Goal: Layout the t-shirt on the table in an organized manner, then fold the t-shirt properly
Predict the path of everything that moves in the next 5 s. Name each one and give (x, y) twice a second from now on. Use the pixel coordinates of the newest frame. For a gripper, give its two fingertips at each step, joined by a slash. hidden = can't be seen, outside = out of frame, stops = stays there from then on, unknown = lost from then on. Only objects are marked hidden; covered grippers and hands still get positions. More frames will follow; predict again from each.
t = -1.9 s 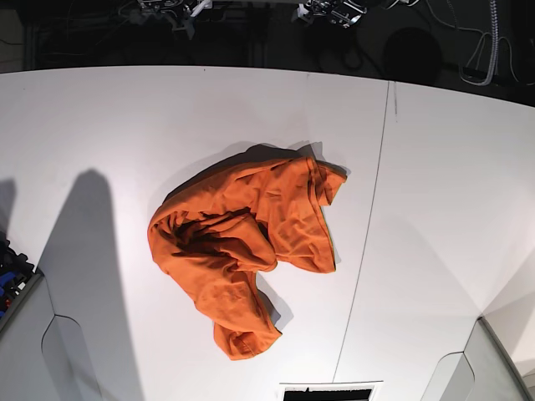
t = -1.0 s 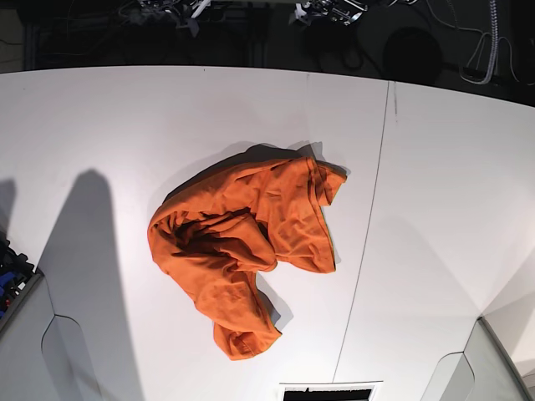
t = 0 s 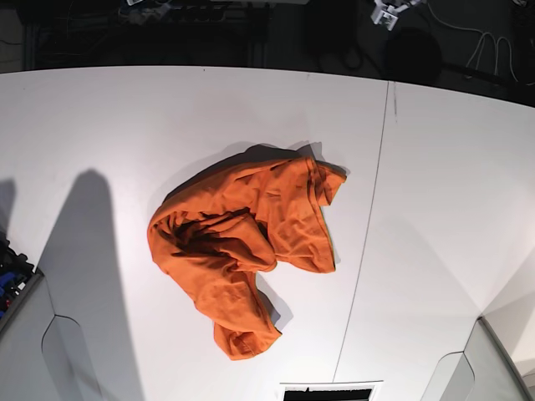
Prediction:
orange t-shirt: (242, 237) (242, 237) (242, 237) (242, 237) (242, 237) (242, 237) (242, 238) (242, 238) (278, 245) (338, 246) (344, 246)
robot's left gripper: (363, 7)/(358, 5) (414, 75)/(408, 72) (424, 129)/(406, 116) (396, 192)/(372, 171) (325, 229)/(304, 212) (319, 227)/(298, 213) (304, 216)/(303, 215) (314, 217)/(313, 216) (367, 244)/(365, 243) (424, 263)/(423, 262) (421, 258)/(419, 258)
robot's right gripper: outside (170, 32)/(162, 36) (151, 149)/(134, 154) (171, 217)/(143, 212) (177, 208)/(150, 203) (174, 213)/(147, 207) (141, 226)/(115, 216) (150, 254)/(126, 244) (163, 262)/(163, 262) (157, 302)/(157, 302) (254, 271)/(224, 271)

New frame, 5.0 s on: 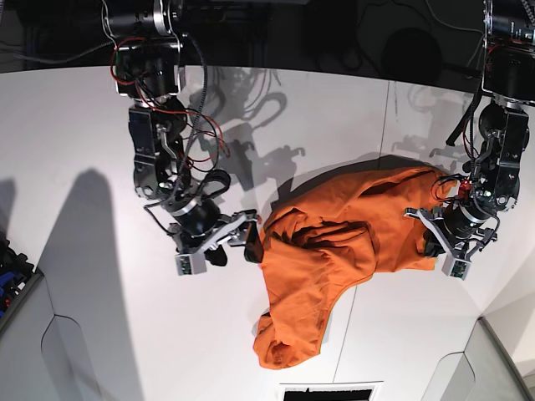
orange t-shirt: (344, 246) (344, 246) (343, 256) (316, 255) (308, 242) (308, 242) (308, 242) (302, 243) (297, 243) (295, 242) (285, 243)
robot's left gripper: (421, 258)/(419, 258) (417, 257)/(415, 256) (449, 271)/(448, 271) (463, 285)/(462, 285) (466, 271)/(448, 268) (465, 267)/(446, 264) (440, 226)/(422, 221) (399, 182)/(382, 178) (371, 176)/(357, 172) (381, 189)/(379, 189) (462, 219)/(461, 219)
robot's right gripper: (254, 271)/(224, 271) (277, 266)/(263, 266) (238, 319)/(236, 320) (208, 324)/(201, 325) (204, 328)/(166, 328) (179, 283)/(145, 275) (163, 263)/(131, 252) (142, 266)/(110, 254) (161, 261)/(131, 252) (146, 291)/(145, 291) (112, 317)/(84, 305)

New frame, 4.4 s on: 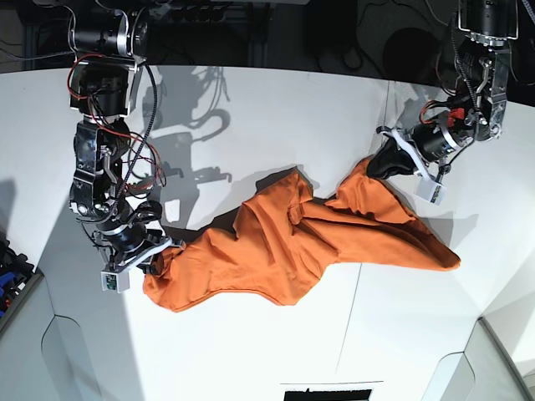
orange t-shirt: (298, 242) (287, 243) (276, 243) (267, 244) (267, 244) (272, 245) (277, 246) (279, 241) (267, 228) (240, 216) (213, 205)
robot's left gripper: (367, 177)/(366, 176) (459, 223)/(458, 222) (451, 189)/(450, 188) (456, 190)/(445, 185) (455, 189)/(444, 184) (455, 188)/(444, 183) (441, 182)/(441, 181) (428, 201)/(402, 181) (390, 203)/(370, 183) (330, 134)/(329, 133) (284, 119)/(284, 117)
robot's right gripper: (153, 279)/(152, 279) (102, 321)/(84, 315) (177, 277)/(152, 269) (246, 259)/(214, 257) (264, 260)/(229, 263) (230, 287)/(227, 287) (220, 316)/(217, 316) (187, 306)/(183, 306) (162, 288)/(159, 288) (126, 303)/(123, 303) (150, 376)/(146, 375)

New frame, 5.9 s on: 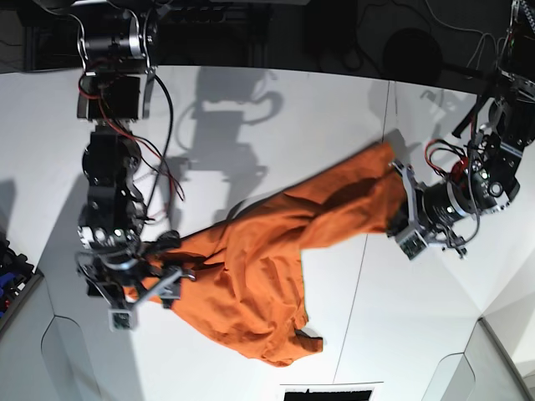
orange t-shirt: (266, 261) (280, 269) (282, 267) (282, 266) (281, 265) (280, 265) (280, 265) (280, 265) (280, 265) (278, 270) (276, 278)
robot's left gripper: (380, 230)/(379, 228) (407, 263)/(406, 262) (408, 262)/(407, 261) (468, 301)/(467, 300) (452, 296)/(450, 295) (448, 342)/(431, 336) (423, 289)/(402, 271) (412, 222)/(390, 210) (428, 234)/(405, 226) (404, 221)/(403, 220) (485, 273)/(484, 272)
robot's right gripper: (163, 317)/(123, 312) (139, 264)/(105, 254) (130, 258)/(130, 258) (87, 300)/(86, 300) (112, 286)/(84, 279) (119, 274)/(91, 266) (101, 269)/(74, 259) (117, 239)/(94, 230) (120, 241)/(98, 231) (135, 258)/(135, 258) (98, 297)/(97, 296)

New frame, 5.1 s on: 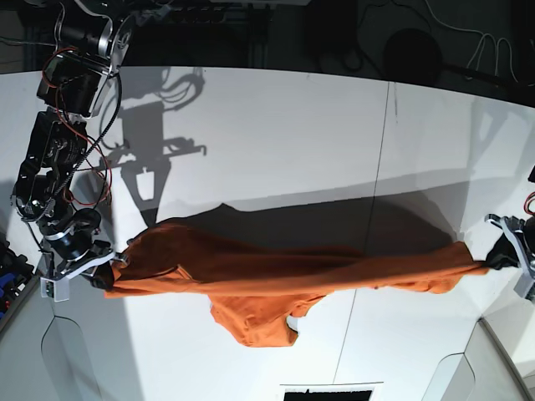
orange t-shirt: (276, 279) (288, 256) (282, 242) (279, 233) (280, 231) (280, 231) (280, 231) (280, 231) (281, 230) (274, 217) (269, 200)
robot's left gripper: (479, 262)/(478, 261) (466, 215)/(465, 214) (465, 211)/(464, 209) (431, 191)/(430, 190) (449, 210)/(433, 197) (445, 170)/(429, 157) (453, 194)/(435, 184) (433, 191)/(419, 185) (423, 178)/(423, 178) (426, 147)/(425, 146) (427, 98)/(426, 97)
robot's right gripper: (103, 289)/(102, 289) (111, 240)/(111, 239) (98, 222)/(98, 222) (120, 234)/(119, 234) (123, 248)/(104, 245) (124, 218)/(105, 216) (124, 213)/(106, 210) (122, 220)/(100, 214) (143, 236)/(134, 233) (109, 228)/(108, 227) (103, 173)/(86, 169)

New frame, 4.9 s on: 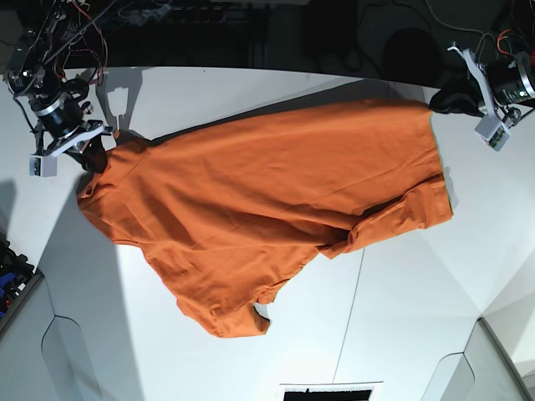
orange t-shirt: (267, 202) (274, 189) (274, 189) (274, 189) (274, 188) (272, 187) (269, 185) stops
robot's left gripper: (427, 104)/(427, 104) (456, 149)/(445, 139) (447, 199)/(428, 185) (436, 203)/(420, 186) (422, 188)/(422, 187) (454, 227)/(453, 226) (463, 239)/(462, 238) (475, 231)/(460, 224) (461, 186)/(447, 177) (454, 163)/(441, 154) (423, 164)/(410, 155)
robot's right gripper: (97, 176)/(93, 175) (88, 220)/(71, 215) (130, 242)/(113, 237) (137, 232)/(119, 227) (127, 226)/(125, 225) (111, 217)/(111, 217) (109, 212)/(108, 212) (94, 281)/(82, 274) (131, 303)/(112, 294) (165, 309)/(145, 300) (208, 293)/(196, 294)

